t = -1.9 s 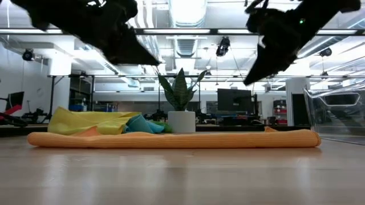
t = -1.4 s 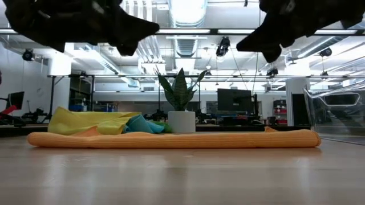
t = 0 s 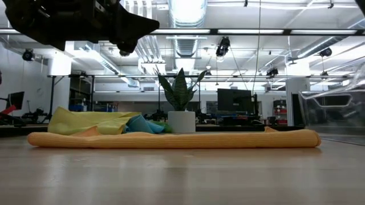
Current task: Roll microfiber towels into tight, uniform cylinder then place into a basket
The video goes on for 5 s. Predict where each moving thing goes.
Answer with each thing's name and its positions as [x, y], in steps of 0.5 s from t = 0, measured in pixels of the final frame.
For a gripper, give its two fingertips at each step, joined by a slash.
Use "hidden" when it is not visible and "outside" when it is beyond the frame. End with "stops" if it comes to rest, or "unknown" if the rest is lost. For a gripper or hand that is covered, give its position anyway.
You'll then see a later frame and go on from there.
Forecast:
orange microfiber towel: [175, 140] [175, 140] [175, 140] [175, 140] [175, 140] [175, 140] [175, 140] [175, 140] [175, 140] [185, 139] [191, 139]
clear plastic basket: [352, 111] [343, 109] [325, 112] [302, 112] [294, 113] [289, 113] [285, 113] stops
robot's left gripper: [160, 24]/[160, 24] [160, 24]/[160, 24] [160, 25]/[160, 25] [160, 25]/[160, 25] [151, 67]/[151, 67] [135, 90]/[135, 90] [124, 100]/[124, 100] [128, 96]/[128, 96] [131, 93]/[131, 93] [133, 92]/[133, 92] [143, 96]/[143, 96]
robot's right gripper: outside outside outside [322, 94]/[322, 94] [282, 63]/[282, 63] [311, 95]/[311, 95] [298, 122]/[302, 125] [277, 135]/[291, 142] [269, 137]/[282, 143] [287, 141]/[288, 141] [280, 127]/[284, 129]

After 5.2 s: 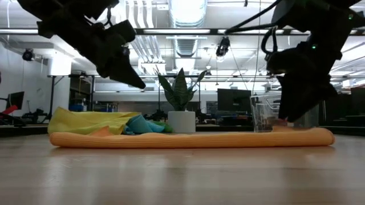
orange microfiber towel: [192, 139] [192, 139] [192, 139] [192, 139] [192, 139] [192, 139] [192, 139] [191, 137] [192, 129] [193, 121] [190, 132]
robot's left gripper: [145, 87]/[145, 87] [146, 91]/[146, 90] [96, 93]/[85, 92] [77, 141]/[60, 150] [61, 143]/[53, 147] [55, 145]/[55, 146] [54, 146]/[53, 147] [50, 147]/[50, 147] [13, 137]/[13, 137] [56, 97]/[56, 97] [64, 116]/[64, 116]
robot's right gripper: [283, 118]/[290, 121] [269, 85]/[271, 92] [291, 77]/[280, 83] [297, 78]/[283, 83] [328, 125]/[305, 121] [333, 150]/[309, 141] [329, 144]/[325, 142] [333, 148]/[324, 145] outside [348, 105]/[348, 105] [333, 128]/[333, 128]

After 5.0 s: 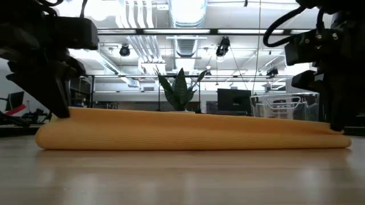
orange microfiber towel: [190, 132] [183, 135] [181, 136] stops
robot's left gripper: [64, 116]/[64, 116] [63, 128]/[63, 128] [63, 132]/[63, 132] [65, 131]/[60, 134] [80, 94]/[77, 94] [125, 102]/[124, 103] [180, 110]/[180, 110] [243, 114]/[243, 114] [263, 126]/[263, 126] [261, 134]/[261, 134] [260, 134]/[260, 134]
robot's right gripper: [335, 129]/[335, 129] [306, 124]/[306, 124] [299, 126]/[299, 126] [297, 124]/[293, 122] [283, 94]/[281, 93] [307, 108]/[307, 110] [309, 117]/[316, 126] [305, 118]/[314, 128] [297, 118]/[307, 130] [293, 126]/[304, 138] [296, 136]/[304, 142]

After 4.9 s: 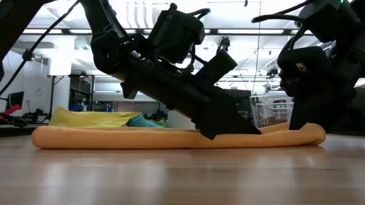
orange microfiber towel: [179, 138] [187, 138] [204, 138] [208, 138] [209, 137] [210, 136] [212, 135] stops
robot's left gripper: [260, 134]/[260, 134] [260, 133]/[260, 133] [256, 129]/[256, 129] [253, 140]/[253, 140] [265, 152]/[265, 152] [262, 145]/[262, 145] [280, 111]/[280, 111] [295, 137]/[295, 137] [294, 138]/[294, 138] [292, 141]/[292, 141] [291, 142]/[291, 142]
robot's right gripper: [294, 133]/[303, 142] [309, 144]/[310, 145] [319, 141]/[319, 141] [320, 132]/[320, 132] [305, 113]/[306, 113] [310, 106]/[310, 106] [310, 106]/[310, 106] [309, 106]/[310, 106] [295, 107]/[295, 108] [286, 117]/[286, 117] [274, 92]/[279, 100]

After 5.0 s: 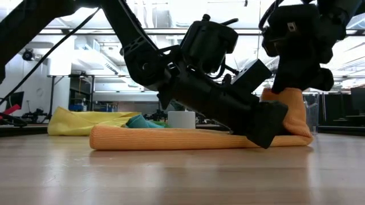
orange microfiber towel: [213, 134] [217, 136] [220, 138] stops
robot's right gripper: [274, 92]/[279, 100] [286, 60]/[286, 74] [338, 109]/[338, 109] [333, 117]/[335, 119] [327, 129]/[342, 141] [316, 127]/[330, 144] [320, 130]/[329, 142] [322, 126]/[327, 134] [329, 131]/[331, 134] [330, 118]/[330, 119] [341, 118]/[346, 121]

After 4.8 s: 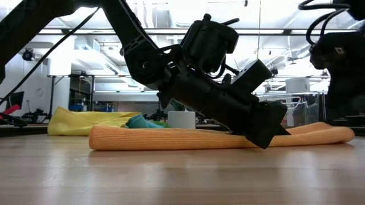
orange microfiber towel: [220, 138] [220, 138] [220, 138] [222, 137] [224, 135] [221, 135] [215, 135] [207, 135] [207, 135] [205, 135] [201, 135]
robot's left gripper: [288, 147]/[288, 147] [288, 148]/[288, 148] [287, 149]/[287, 149] [286, 149]/[286, 149] [283, 148]/[283, 148] [283, 148]/[283, 148] [282, 143]/[282, 143] [276, 136]/[276, 136] [275, 115]/[275, 115] [247, 135]/[247, 135] [249, 138]/[249, 138]
robot's right gripper: [330, 108]/[331, 109] [336, 123]/[347, 132] [323, 132]/[339, 144] [334, 144]/[335, 144] [322, 118]/[322, 118] [296, 114]/[296, 114] [280, 119]/[280, 119] [277, 112]/[277, 112] [277, 112]/[277, 112] [272, 111]/[272, 111] [261, 120]/[261, 120]

